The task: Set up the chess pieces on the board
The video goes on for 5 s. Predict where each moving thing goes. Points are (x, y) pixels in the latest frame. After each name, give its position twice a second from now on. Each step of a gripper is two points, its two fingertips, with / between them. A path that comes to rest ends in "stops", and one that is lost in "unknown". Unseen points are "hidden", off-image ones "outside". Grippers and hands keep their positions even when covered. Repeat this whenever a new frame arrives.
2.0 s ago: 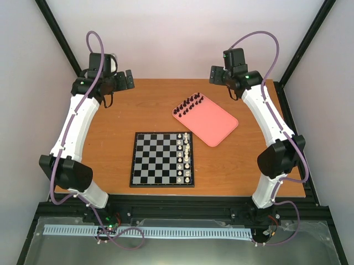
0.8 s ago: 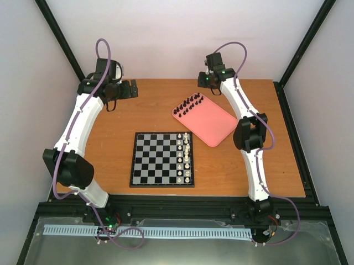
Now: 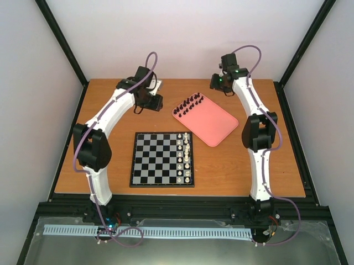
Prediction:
robot's left gripper: (153, 105)/(162, 107) (167, 109)/(175, 112) (171, 108)/(177, 110) (172, 109)/(177, 111) (173, 109)/(178, 111) (173, 111)/(178, 113) (174, 111)/(177, 112) (175, 110)/(178, 111) (176, 110)/(177, 111) (174, 110)/(176, 110) (171, 100)/(173, 100)
robot's right gripper: (211, 86)/(219, 88) (223, 88)/(231, 90) (228, 87)/(236, 90) (228, 87)/(236, 90) (228, 87)/(236, 90) (228, 87)/(236, 90) (228, 88)/(236, 91) (227, 90)/(235, 93) stops

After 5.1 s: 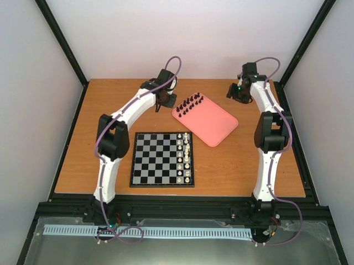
robot's left gripper: (168, 101)/(169, 102) (144, 124)/(146, 124) (140, 137)/(142, 136) (138, 135)/(140, 134) (139, 134)/(141, 134) (139, 134)/(140, 133) (138, 133)/(139, 133) (138, 133)/(139, 133) (134, 134)/(136, 133) (129, 150)/(130, 149) (132, 169)/(134, 169)
robot's right gripper: (227, 97)/(235, 100) (221, 103)/(230, 106) (221, 104)/(230, 106) (221, 104)/(230, 106) (221, 104)/(230, 107) (221, 105)/(230, 107) (221, 105)/(230, 107) (220, 105)/(230, 108) (220, 106)/(229, 108) (217, 114)/(226, 116) (214, 115)/(224, 117)

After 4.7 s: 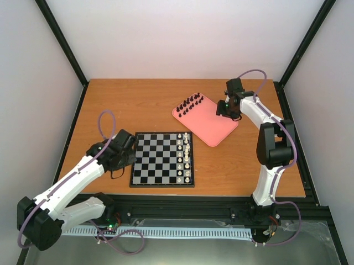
robot's left gripper: (126, 159)/(128, 158) (133, 175)/(135, 174) (132, 179)/(133, 178) (134, 178)/(135, 177) (135, 176)/(136, 175) (132, 179)/(134, 178) (133, 178)/(134, 177) (133, 178)/(135, 177) (131, 180)/(137, 177) (125, 174)/(140, 169) (136, 130)/(154, 130)
robot's right gripper: (217, 113)/(226, 115) (213, 119)/(223, 121) (212, 120)/(222, 121) (212, 120)/(222, 121) (212, 120)/(221, 121) (212, 120)/(221, 121) (212, 120)/(221, 121) (212, 120)/(221, 121) (212, 120)/(221, 121) (211, 118)/(220, 120) (211, 105)/(221, 107)

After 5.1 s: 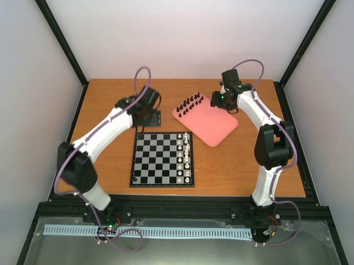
black chess knight: (178, 109) (178, 109) (178, 109) (178, 109) (178, 109) (178, 109) (178, 109) (178, 109) hidden hidden (157, 152)
robot's left gripper: (140, 120)/(157, 120) (163, 99)/(174, 100) (170, 102)/(178, 104) (176, 107)/(182, 108) (176, 107)/(182, 108) (177, 107)/(182, 108) (177, 109)/(181, 109) (178, 108)/(180, 109) (176, 107)/(178, 108) (173, 99)/(175, 99) (151, 126)/(153, 126)
robot's right gripper: (212, 103)/(222, 105) (216, 95)/(226, 98) (218, 101)/(228, 103) (218, 101)/(229, 104) (220, 102)/(230, 104) (220, 103)/(230, 105) (220, 103)/(230, 105) (220, 103)/(230, 105) (220, 103)/(230, 106) (221, 108)/(231, 110) (220, 109)/(230, 111)

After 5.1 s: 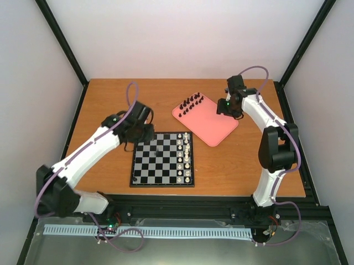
black chess knight: (157, 152) (164, 180) (166, 181) (166, 181) (166, 181) hidden hidden hidden hidden hidden hidden
robot's left gripper: (148, 135)/(148, 135) (136, 150)/(137, 150) (147, 148)/(156, 148) (160, 163)/(170, 167) (160, 175)/(167, 179) (164, 177)/(170, 180) (165, 180)/(170, 182) (166, 181)/(170, 183) (166, 181)/(170, 183) (166, 181)/(168, 182) (171, 167)/(173, 168)
robot's right gripper: (217, 112)/(228, 114) (213, 116)/(226, 118) (211, 116)/(225, 117) (211, 117)/(226, 119) (212, 123)/(227, 124) stops

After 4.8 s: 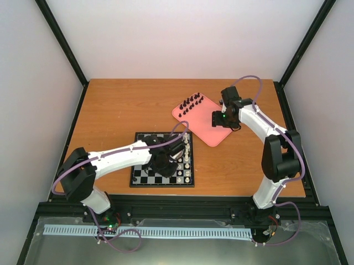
robot's left gripper: (167, 173)/(170, 174) (177, 145)/(179, 146) (201, 125)/(203, 125) (210, 123)/(211, 124) (207, 130)/(209, 131) (203, 129)/(213, 130) (201, 107)/(212, 109) (168, 113)/(180, 115) (165, 114)/(177, 116) (165, 116)/(177, 118) (165, 118)/(177, 120)
robot's right gripper: (212, 124)/(227, 125) (218, 113)/(231, 118) (224, 108)/(236, 114) (229, 108)/(241, 116) (228, 111)/(240, 119) (229, 113)/(240, 120) (217, 117)/(228, 123) (206, 125)/(217, 130) (205, 130)/(213, 134) (206, 132)/(210, 134) (207, 133)/(209, 134)

